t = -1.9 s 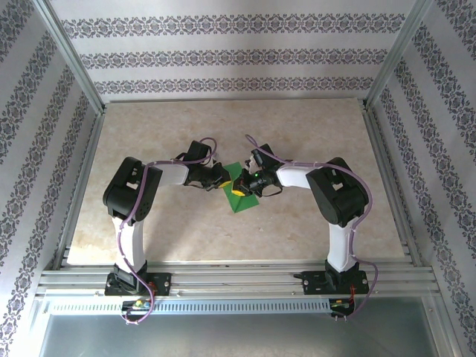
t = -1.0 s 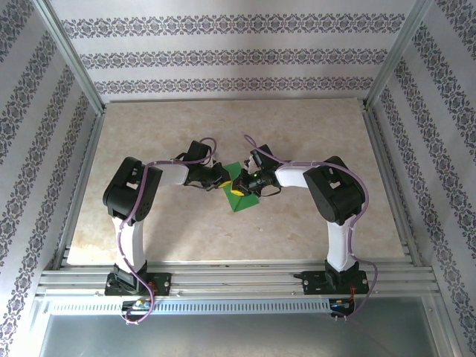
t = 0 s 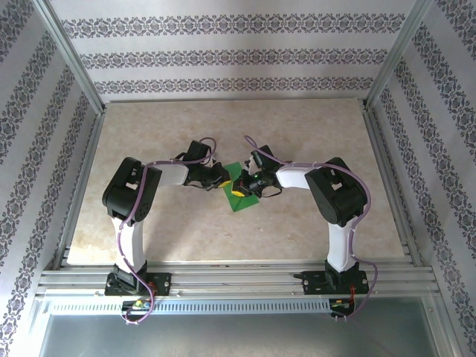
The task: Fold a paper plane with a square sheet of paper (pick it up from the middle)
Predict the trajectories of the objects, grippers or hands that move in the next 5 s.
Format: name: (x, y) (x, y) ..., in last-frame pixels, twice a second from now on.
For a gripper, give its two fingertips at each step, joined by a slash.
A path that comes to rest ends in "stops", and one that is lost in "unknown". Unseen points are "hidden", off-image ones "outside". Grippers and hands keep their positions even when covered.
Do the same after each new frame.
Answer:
robot's left gripper: (229, 182)/(230, 181) (227, 179)/(229, 178) (226, 184)/(228, 183) (226, 184)/(228, 183) (226, 184)/(228, 183) (226, 184)/(228, 183) (226, 184)/(228, 183) (226, 184)/(228, 183) (226, 184)/(228, 183) (226, 184)/(228, 183) (218, 181)/(221, 179)

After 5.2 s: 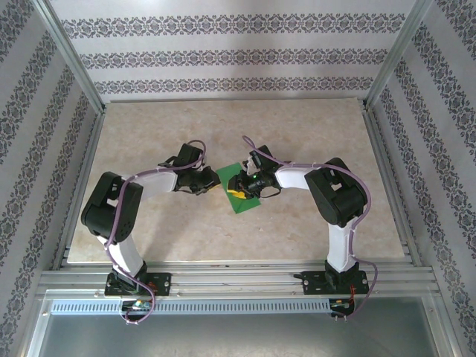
robot's left gripper: (217, 186)/(219, 184) (220, 190)/(223, 188) (229, 193)/(229, 193) stops
robot's right gripper: (229, 191)/(235, 195) (234, 194)/(234, 195) (234, 194)/(234, 195) (234, 194)/(234, 195) (234, 194)/(234, 195) (234, 194)/(234, 195) (239, 185)/(239, 185) (242, 193)/(243, 193) (242, 186)/(243, 187) (242, 188)/(243, 189) (257, 181)/(257, 181)

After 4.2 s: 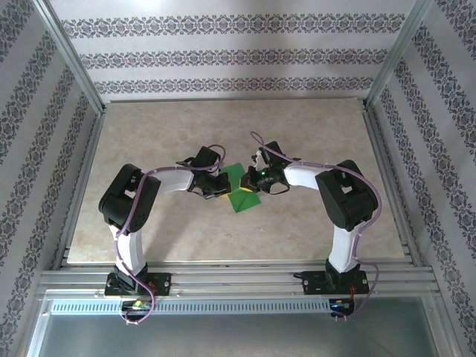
robot's left gripper: (229, 194)/(229, 193) (229, 194)/(229, 194) (229, 193)/(230, 193) (230, 193)/(230, 193) (230, 193)/(230, 193) (230, 193)/(230, 193) (230, 193)/(230, 193) (229, 188)/(230, 188) (238, 204)/(239, 204) stops
robot's right gripper: (241, 187)/(241, 187) (246, 185)/(247, 186) (252, 178)/(252, 178) (245, 188)/(245, 188) (244, 188)/(245, 188) (240, 186)/(240, 187) (241, 192)/(241, 192) stops

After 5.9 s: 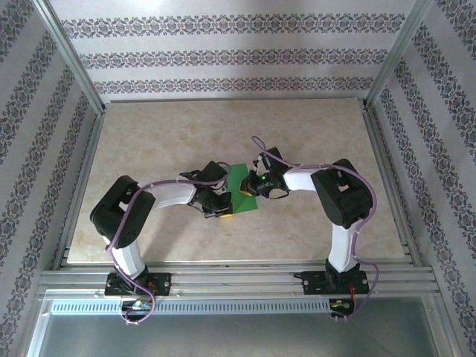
robot's left gripper: (230, 215)/(231, 215) (234, 206)/(235, 206) (232, 210)/(233, 209) (232, 210)/(233, 210) (232, 210)/(233, 210) (233, 210)/(233, 209) (233, 210)/(233, 209) (233, 209)/(233, 209) (232, 208)/(235, 207) (227, 201)/(232, 199) (228, 195)/(229, 195)
robot's right gripper: (240, 192)/(241, 192) (240, 191)/(240, 192) (240, 191)/(240, 191) (237, 198)/(238, 198) (237, 203)/(237, 203) (244, 194)/(245, 194) (238, 197)/(238, 197) (246, 188)/(246, 189) (258, 169)/(263, 172) (248, 188)/(255, 193) (245, 188)/(251, 192)

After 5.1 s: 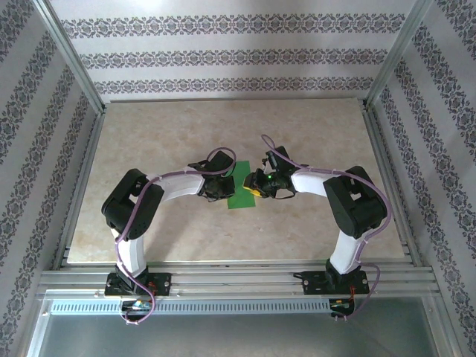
green folded paper: (239, 185) (238, 185) (238, 181) (238, 181) (239, 177) (241, 167) (242, 158) (242, 155) (241, 152) (242, 154) (224, 164)
robot's left gripper: (228, 195)/(229, 195) (228, 194)/(228, 194) (232, 186)/(232, 186) (232, 182)/(232, 182) (230, 184)/(231, 184) (217, 185)/(224, 177) (222, 180)/(232, 166) (233, 171)/(239, 161) (236, 167)/(238, 164) (236, 166)/(236, 165) (216, 168)/(217, 168)
robot's right gripper: (245, 187)/(251, 191) (245, 183)/(250, 188) (247, 178)/(252, 184) (243, 177)/(247, 184) (241, 176)/(242, 179) (244, 170)/(244, 170) (248, 156)/(248, 156) (247, 152)/(247, 152) (247, 152)/(247, 152) (248, 156)/(248, 158) (268, 158)/(272, 165)

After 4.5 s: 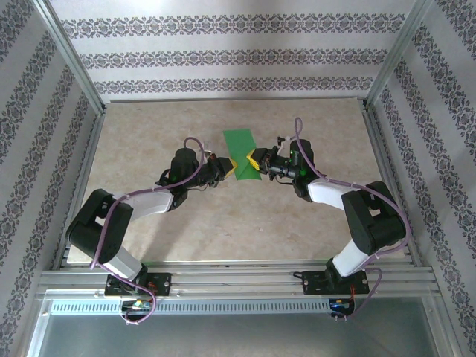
green folded paper: (242, 154) (224, 164) (205, 173) (203, 179) (202, 181) (203, 181) (213, 182) (224, 182) (236, 183) (243, 189) (242, 187)
robot's left gripper: (236, 166)/(236, 165) (215, 168)/(216, 168) (198, 176)/(199, 176) (214, 188)/(231, 191) (158, 193)/(182, 182) (149, 196)/(172, 183) (162, 194)/(183, 180) (191, 197)/(207, 187) (196, 198)/(211, 188) (210, 201)/(221, 195) (222, 208)/(230, 204)
robot's right gripper: (248, 156)/(248, 158) (268, 158)/(273, 165) (277, 163)/(287, 171) (281, 161)/(291, 170) (222, 181)/(231, 184) (194, 189)/(202, 191) (225, 191)/(232, 193) (236, 186)/(243, 189) (226, 190)/(232, 191) (242, 188)/(248, 190) (247, 188)/(253, 191)

